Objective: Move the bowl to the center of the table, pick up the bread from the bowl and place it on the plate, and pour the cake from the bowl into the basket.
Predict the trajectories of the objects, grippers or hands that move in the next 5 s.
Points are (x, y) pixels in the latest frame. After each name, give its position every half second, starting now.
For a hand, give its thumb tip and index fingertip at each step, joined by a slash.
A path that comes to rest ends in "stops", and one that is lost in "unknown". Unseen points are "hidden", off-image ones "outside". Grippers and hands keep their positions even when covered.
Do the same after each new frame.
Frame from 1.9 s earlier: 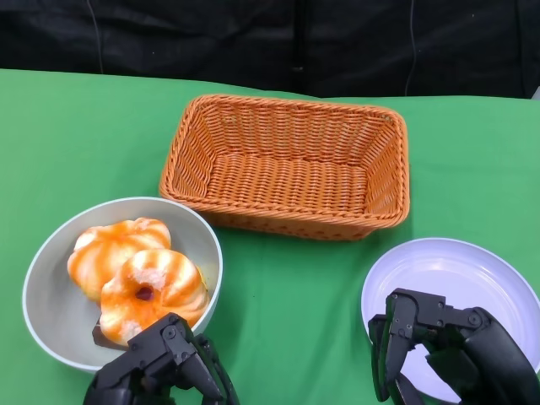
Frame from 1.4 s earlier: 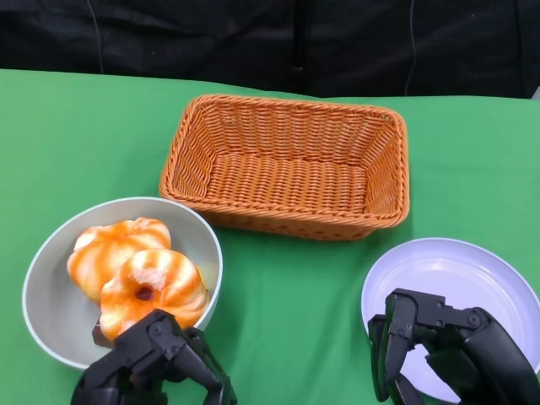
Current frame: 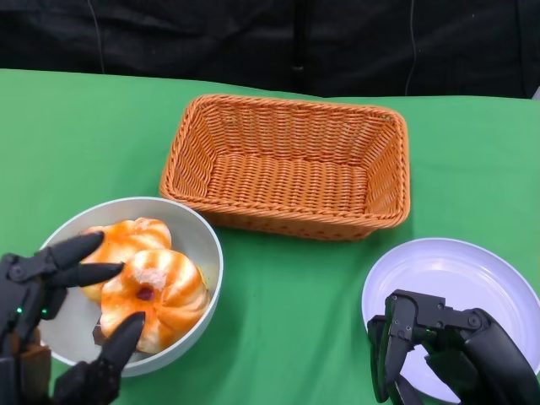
grey bowl: (122, 287) (122, 287) (122, 287) (122, 287) (122, 287) (124, 287) (133, 287) (150, 287) (168, 289) (197, 292) (224, 295)
ring-shaped bread: (154, 300) (154, 300) (154, 300) (154, 300) (154, 300) (156, 300) (167, 299) (185, 299) (201, 303) (228, 308) (254, 312)
ring-shaped bread: (119, 260) (119, 260) (119, 260) (119, 260) (119, 260) (120, 260) (127, 260) (141, 261) (160, 263) (189, 264) (216, 266)
left robot hand: (141, 315)/(102, 235) (85, 287)/(18, 184) outside outside outside outside (19, 258)/(32, 242) (43, 263)/(57, 244) (64, 263)/(76, 243) (91, 259)/(101, 243) (114, 257)/(122, 245)
right robot hand: (397, 378)/(389, 385) (398, 380)/(389, 386) (400, 381)/(390, 388) (401, 382)/(391, 389) (402, 384)/(393, 391) (404, 386)/(395, 393) (406, 386)/(397, 392) (403, 370)/(389, 361) (389, 343)/(364, 293) (369, 340)/(342, 269) (341, 335)/(314, 263)

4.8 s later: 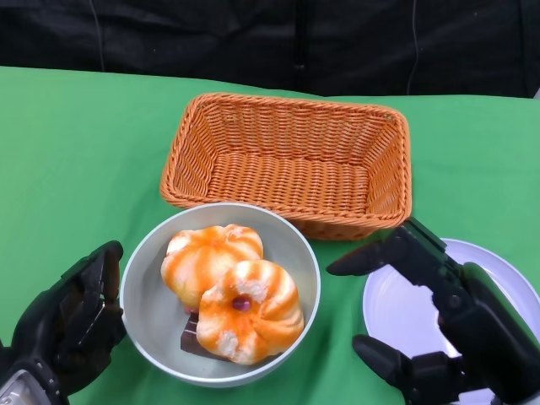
grey bowl: (220, 294) (236, 297) (251, 299) (256, 299) (260, 299) (262, 300) (263, 300) (265, 300) stops
ring-shaped bread: (251, 311) (266, 314) (281, 317) (286, 318) (290, 319) (293, 320) (293, 321) (294, 326) (288, 337) (279, 338) (280, 333)
ring-shaped bread: (212, 266) (227, 268) (240, 269) (244, 270) (247, 270) (249, 271) (249, 271) stops
left robot hand: (110, 256)/(118, 245) (127, 258)/(134, 247) (145, 259)/(150, 248) (154, 260)/(156, 247) (163, 261)/(161, 246) (169, 262)/(165, 246) stops
right robot hand: (354, 339)/(327, 269) (318, 330)/(290, 248) (300, 326)/(270, 236) (305, 323)/(273, 245) (311, 321)/(277, 254) (314, 320)/(279, 260) (313, 319)/(279, 262) (310, 315)/(282, 277) (318, 320)/(294, 302) (315, 320)/(291, 306) (318, 315)/(295, 300)

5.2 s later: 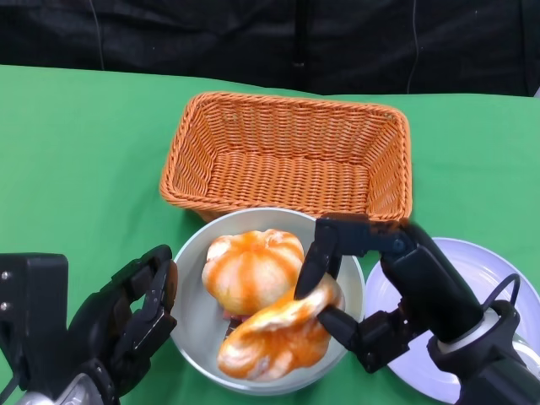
ring-shaped bread: (281, 331) (325, 268) (381, 201) (442, 196) (466, 239) (487, 276) (464, 253) (436, 224) stops
right robot hand: (320, 312)/(298, 297) (367, 255)/(347, 236) (424, 193)/(407, 170) (477, 185)/(457, 161) (485, 229)/(463, 207) (492, 257)/(469, 239) (478, 259)/(452, 215) (460, 256)/(432, 184) (455, 258)/(427, 182) (456, 265)/(427, 192) (451, 271)/(418, 198)

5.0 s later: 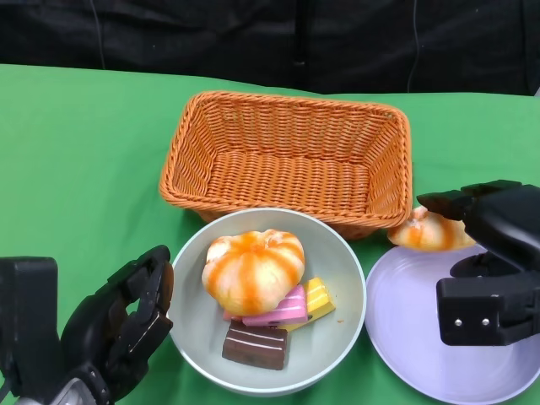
grey bowl: (267, 301) (267, 301) (267, 301) (267, 301) (267, 301) (267, 301) (267, 301) (267, 301) (270, 302) (282, 305) (286, 305)
ring-shaped bread: (435, 225) (436, 227) (433, 225) (434, 224) (449, 273) (457, 318) (457, 345) (457, 361) stops
ring-shaped bread: (253, 272) (253, 272) (253, 272) (253, 272) (253, 272) (253, 272) (253, 272) (253, 272) (257, 272) (269, 275) (273, 277)
left robot hand: (169, 264)/(165, 248) (170, 265)/(166, 249) (171, 266)/(168, 250) (170, 265)/(167, 249) (169, 265)/(166, 249) (168, 265)/(165, 250) (167, 264)/(164, 249) (175, 265)/(166, 242) (190, 271)/(175, 241) (204, 276)/(190, 244) (203, 274)/(185, 243)
right robot hand: (451, 271)/(418, 198) (445, 264)/(417, 205) (442, 251)/(415, 209) (445, 253)/(416, 209) (465, 299)/(428, 253) (469, 332)/(426, 264) (461, 343)/(416, 240) (439, 341)/(399, 213) (382, 327)/(339, 212) (332, 318)/(284, 218) (311, 318)/(265, 229)

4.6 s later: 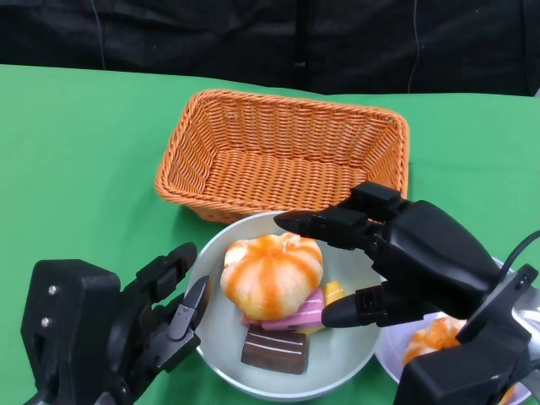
ring-shaped bread: (272, 276) (273, 277) (274, 278) (275, 279) (283, 283) (306, 268) (332, 256) (365, 251) (392, 244) (443, 229) (484, 222)
left robot hand: (207, 277)/(193, 245) (202, 273)/(183, 243) (197, 270)/(173, 240) (197, 268)/(173, 240) (196, 268)/(171, 238) (197, 270)/(174, 239) (197, 271)/(175, 240) (196, 271)/(174, 240) (195, 271)/(173, 240) (191, 271)/(169, 240) (187, 271)/(165, 240)
right robot hand: (322, 316)/(274, 219) (308, 319)/(263, 232) (294, 321)/(252, 245) (289, 319)/(251, 253) (300, 312)/(267, 268) (322, 298)/(287, 246) (346, 286)/(310, 228) (376, 281)/(342, 222) (404, 274)/(370, 213) (457, 262)/(421, 197) (499, 255)/(461, 190)

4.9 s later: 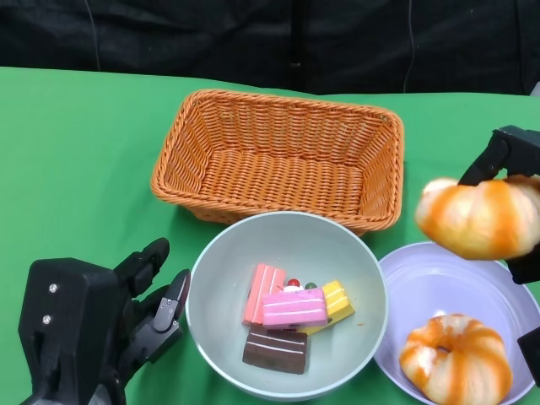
ring-shaped bread: (484, 218) (484, 237) (484, 257) (481, 273) (464, 274) (448, 285) (445, 303) (443, 321) (442, 332) stops
left robot hand: (187, 271)/(165, 240) (186, 271)/(165, 240) (186, 271)/(164, 240) (185, 271)/(164, 241) (188, 273)/(166, 242) (190, 274)/(169, 242) (189, 274)/(169, 243) (188, 275)/(168, 244) (186, 279)/(164, 228) (186, 287)/(163, 204) (185, 319)/(196, 241)
right robot hand: (499, 251)/(461, 185) (499, 267)/(460, 209) (498, 283)/(459, 232) (494, 294)/(456, 252) (477, 289)/(437, 249) (460, 289)/(409, 223) (449, 289)/(402, 214) (437, 288)/(395, 205) (432, 278)/(395, 215) (443, 262)/(406, 246) (476, 280)/(444, 282)

